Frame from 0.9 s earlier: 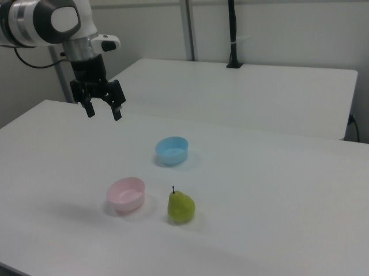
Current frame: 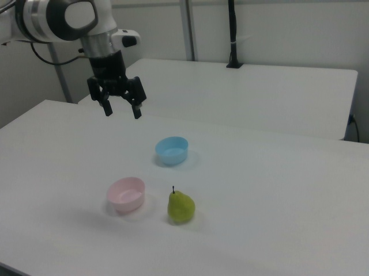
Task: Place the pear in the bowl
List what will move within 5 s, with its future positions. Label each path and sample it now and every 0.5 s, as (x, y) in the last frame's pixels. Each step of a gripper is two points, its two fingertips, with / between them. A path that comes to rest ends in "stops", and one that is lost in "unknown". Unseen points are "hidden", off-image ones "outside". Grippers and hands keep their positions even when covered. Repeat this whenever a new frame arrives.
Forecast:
green pear: (181, 207) (181, 207) (181, 207) (182, 207) (182, 208) (183, 206) (184, 199) (166, 191) (144, 184) (125, 178) (128, 188)
gripper: (138, 117)/(112, 115) (159, 134)/(130, 131) (180, 172)/(151, 168) (194, 195)/(166, 191) (196, 205)/(172, 202) (198, 209)/(177, 206) (202, 202)/(179, 198) (178, 182)/(156, 179) (146, 172)/(127, 169) (138, 180)/(120, 177) (140, 189)/(123, 185)

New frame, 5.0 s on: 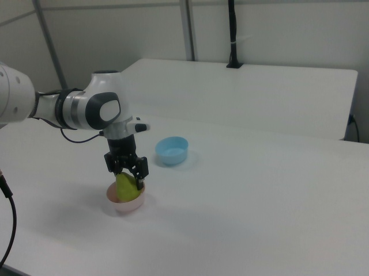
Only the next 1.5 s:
gripper: (140, 189)/(123, 185) (139, 189)/(118, 184) (139, 172)/(117, 168) (131, 132)/(109, 129)

